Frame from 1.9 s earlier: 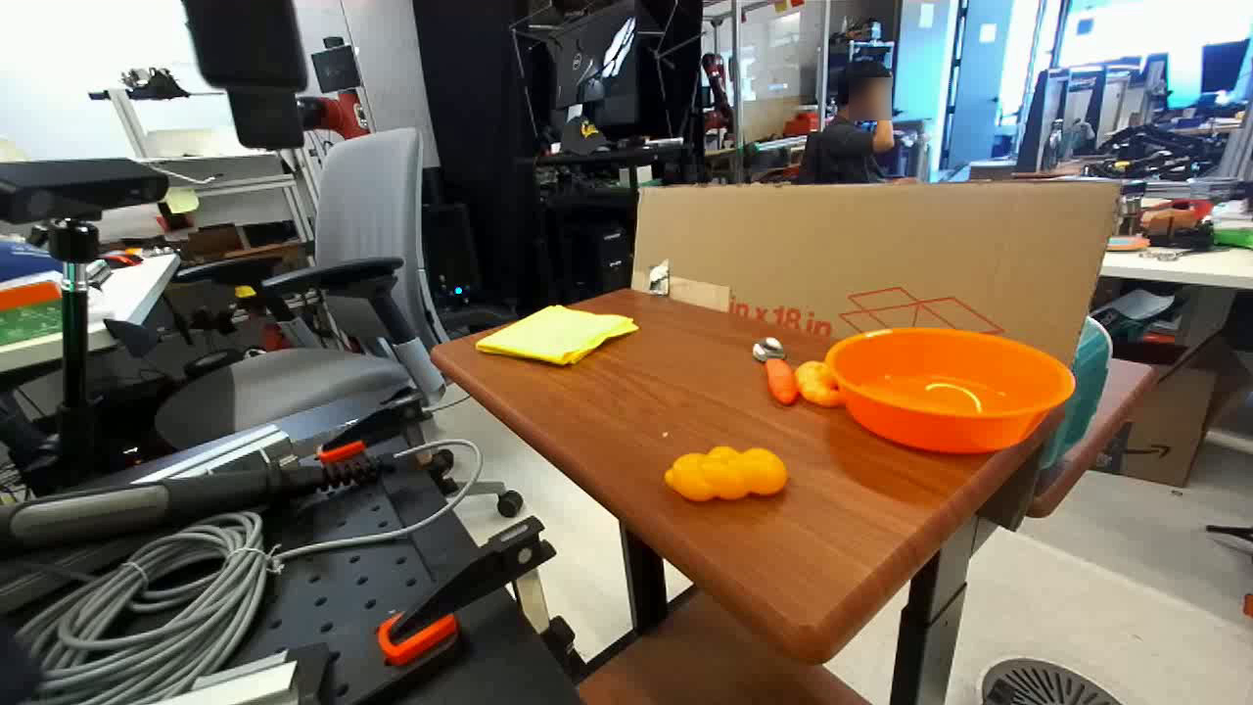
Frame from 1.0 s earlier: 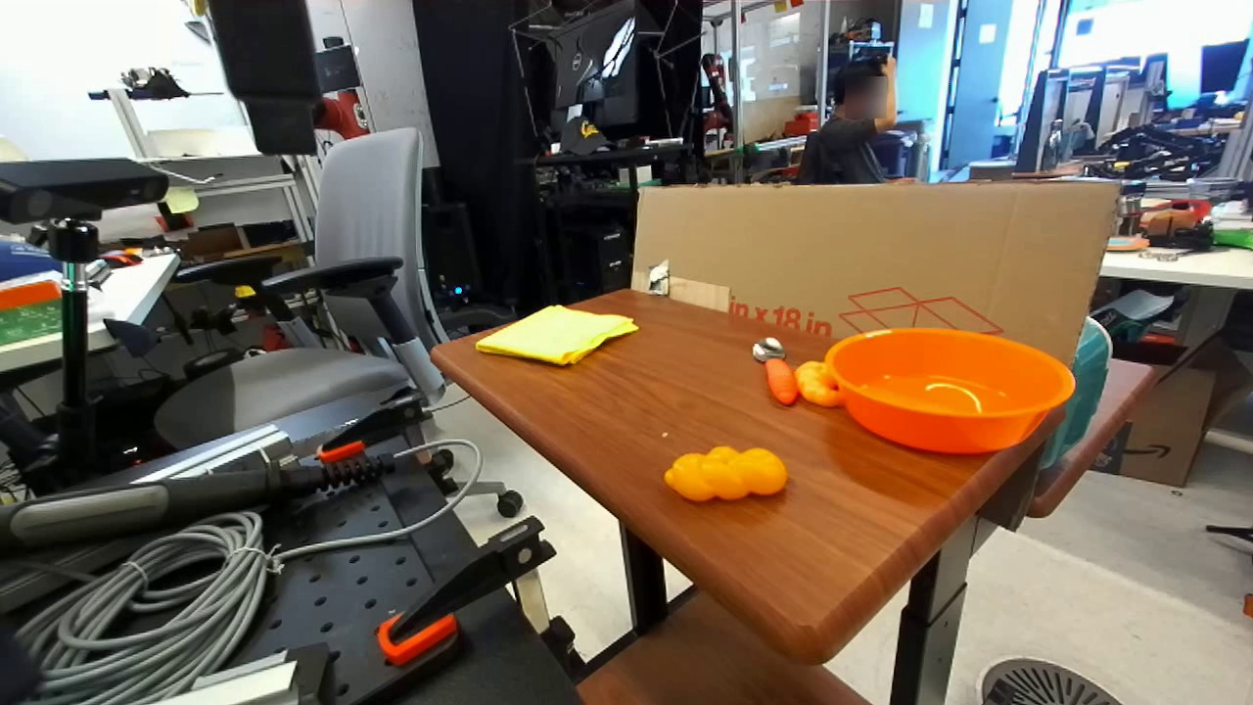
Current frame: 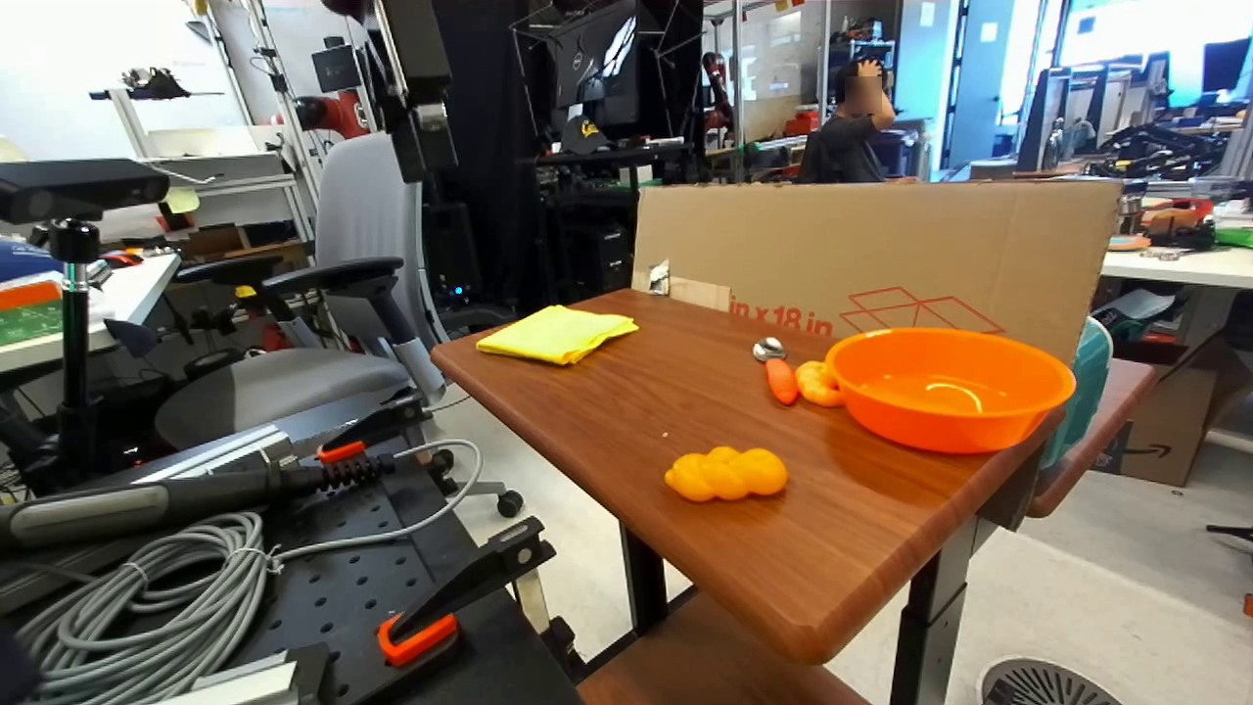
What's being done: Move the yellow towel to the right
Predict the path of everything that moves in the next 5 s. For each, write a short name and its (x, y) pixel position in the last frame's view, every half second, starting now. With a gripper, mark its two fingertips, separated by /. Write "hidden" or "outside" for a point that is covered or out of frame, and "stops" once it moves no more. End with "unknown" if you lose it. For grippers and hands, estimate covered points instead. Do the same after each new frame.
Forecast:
gripper: (444, 168)/(421, 180) (495, 215)/(466, 222) (529, 265)/(494, 262) (550, 309)/(514, 302) (566, 336)/(527, 327) (576, 340)/(535, 331) (594, 340)/(553, 329) (624, 346)/(581, 330) (630, 347)/(586, 331) (604, 340)/(560, 326) (598, 340)/(555, 327)

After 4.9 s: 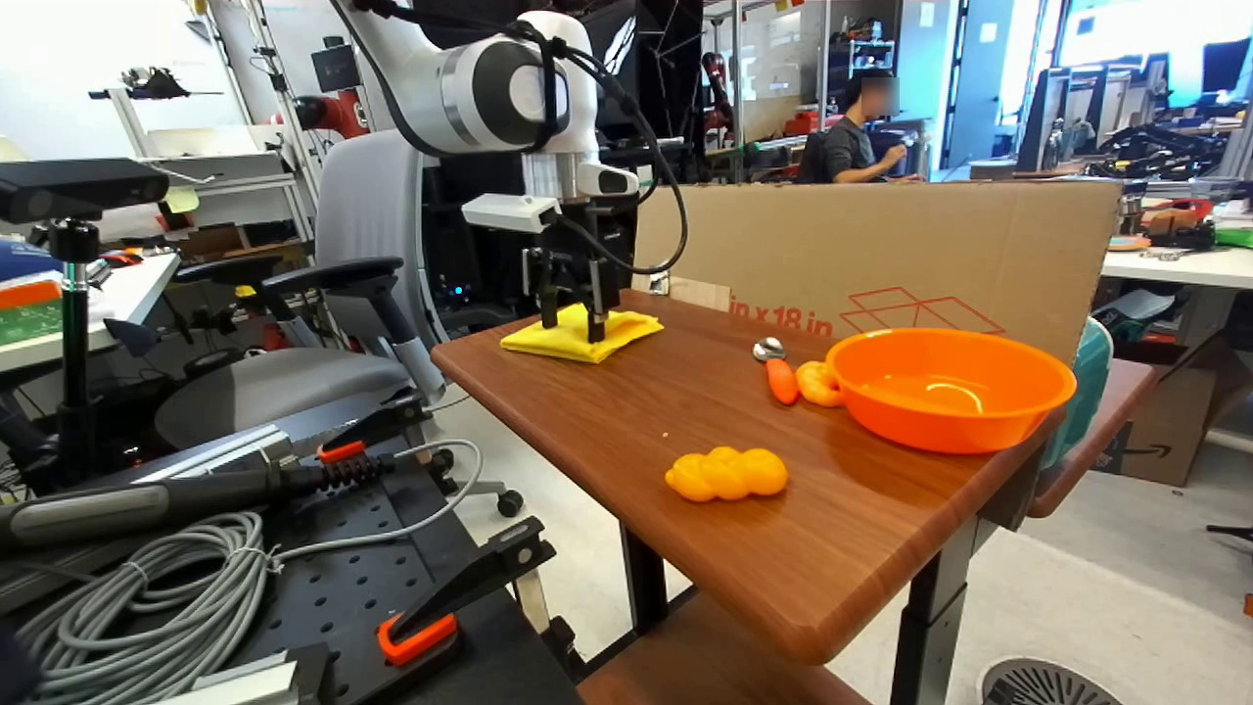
yellow folded towel: (582, 335) (585, 335) (588, 335) (590, 335) (594, 335) (599, 333) (607, 333) (618, 333) (636, 336) (651, 337) (654, 337)
gripper: (596, 339)/(552, 326) (614, 342)/(570, 329) (628, 348)/(583, 334) (632, 346)/(587, 332) (643, 348)/(597, 334) (648, 347)/(604, 334) (653, 345)/(610, 332) (666, 346)/(622, 332) (683, 352)/(639, 335) (708, 359)/(665, 336) (723, 360)/(682, 334)

